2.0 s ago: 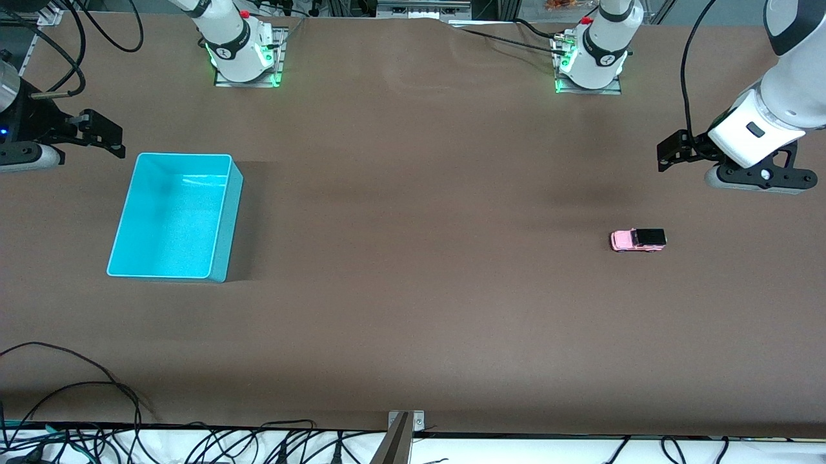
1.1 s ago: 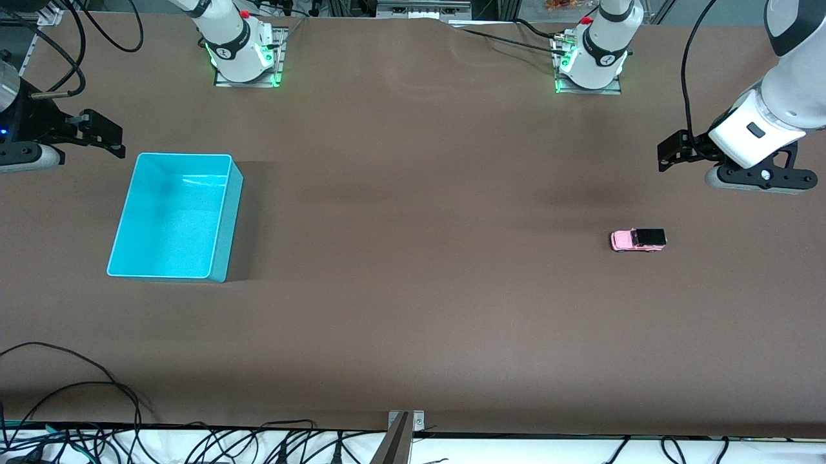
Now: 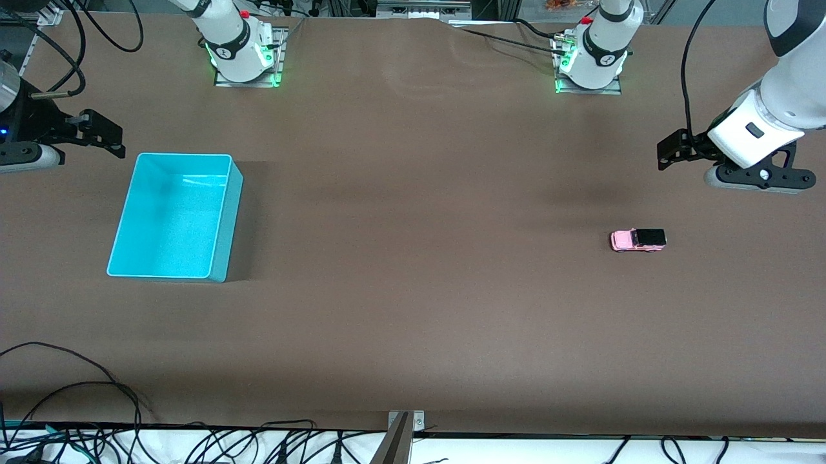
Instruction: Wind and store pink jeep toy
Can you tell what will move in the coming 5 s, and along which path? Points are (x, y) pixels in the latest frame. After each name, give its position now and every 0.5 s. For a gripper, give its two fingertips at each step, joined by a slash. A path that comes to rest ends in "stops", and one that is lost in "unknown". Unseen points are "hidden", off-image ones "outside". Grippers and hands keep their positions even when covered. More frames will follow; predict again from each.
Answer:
robot's left gripper: (662, 164)/(712, 169) (662, 164)/(712, 169) (662, 164)/(712, 169) (662, 164)/(712, 169) (662, 163)/(712, 168) (662, 162)/(711, 167) (661, 159)/(709, 174) (666, 158)/(704, 189) (702, 194)/(723, 235) (681, 224)/(687, 263) (647, 221)/(649, 254)

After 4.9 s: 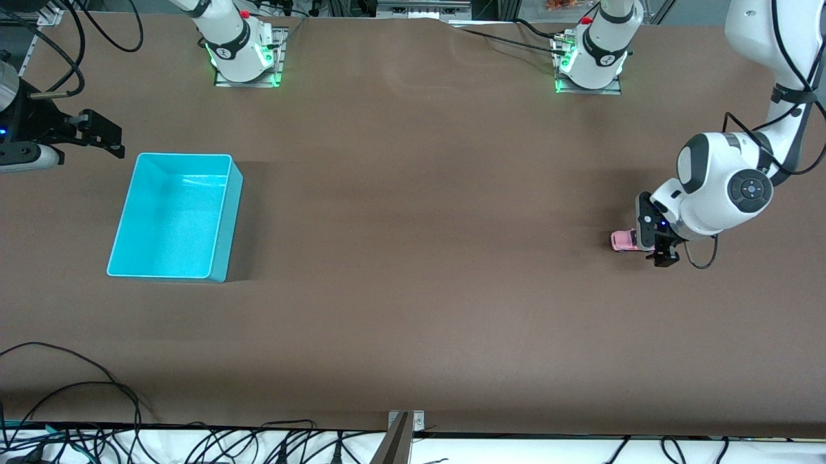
pink toy jeep: (638, 240) (638, 240) (638, 240) (638, 241) (654, 241) (706, 241) (728, 239) (731, 237) (697, 233) (624, 226) (518, 217)
robot's left gripper: (649, 223)/(651, 257) (648, 223)/(650, 255) (641, 230)/(641, 255) (640, 234)/(640, 252) (655, 233)/(657, 251) (707, 234)/(709, 251) (734, 231)/(737, 248) (734, 221)/(736, 247) (766, 213)/(767, 247) (770, 219)/(777, 258) (742, 220)/(759, 258)

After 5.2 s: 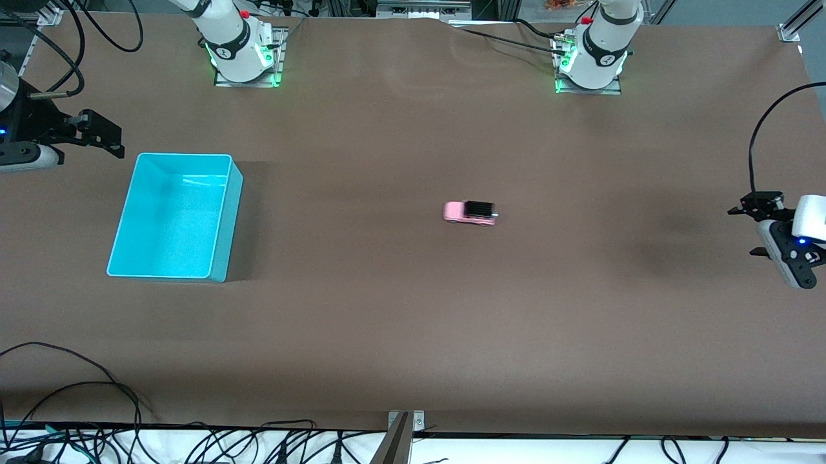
pink toy jeep: (471, 213) (332, 198) (298, 194) (264, 190) (257, 189) stops
robot's left gripper: (733, 212)/(753, 249) (729, 215)/(764, 248) (711, 205)/(757, 228) (687, 189)/(731, 203) (671, 175)/(714, 187) (671, 175)/(715, 187) (696, 169)/(746, 172) (697, 160)/(751, 162) (694, 158)/(743, 162) (688, 158)/(738, 163) (687, 159)/(736, 164)
robot's right gripper: (64, 159)/(120, 154) (64, 159)/(120, 154) (64, 159)/(120, 154) (73, 165)/(128, 158) (129, 176)/(176, 153) (189, 195)/(209, 157) (230, 197)/(242, 161) (247, 196)/(256, 164) (253, 202)/(261, 172) (257, 201)/(259, 184) (252, 206)/(256, 188)

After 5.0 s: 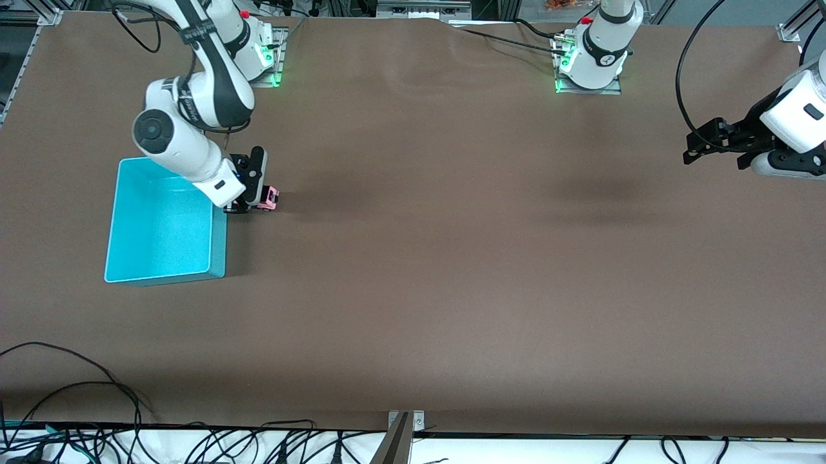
pink toy jeep: (254, 195) (199, 183) (158, 173) (174, 175) (177, 182) (180, 188) stops
robot's right gripper: (252, 206)/(256, 188) (192, 193)/(195, 172) (158, 184)/(157, 163) (177, 184)/(176, 166) (173, 193)/(172, 175) (178, 200)/(177, 183) (180, 207)/(179, 176) (168, 219)/(168, 185) (118, 221)/(139, 184) (79, 217)/(122, 194) (59, 184)/(113, 185)

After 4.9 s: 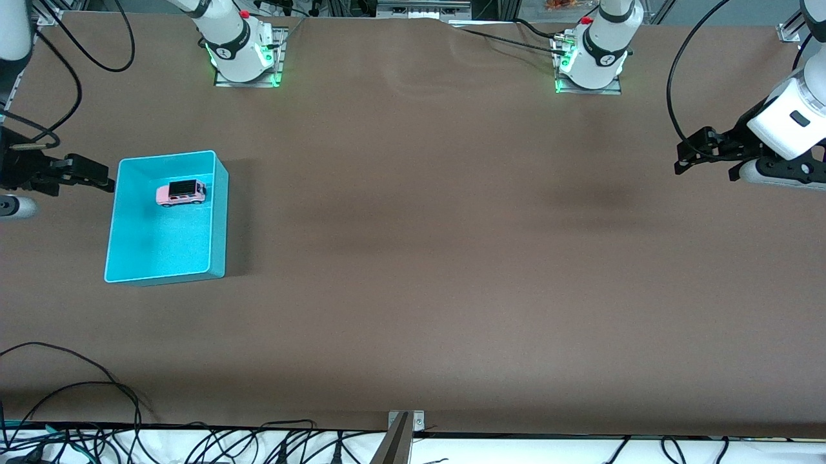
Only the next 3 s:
robot's right gripper: (60, 190)/(111, 187) (44, 155)/(99, 160) (45, 148)/(99, 152) (49, 150)/(103, 153) (54, 152)/(108, 154) (60, 155)/(114, 157) (62, 155)/(116, 157)

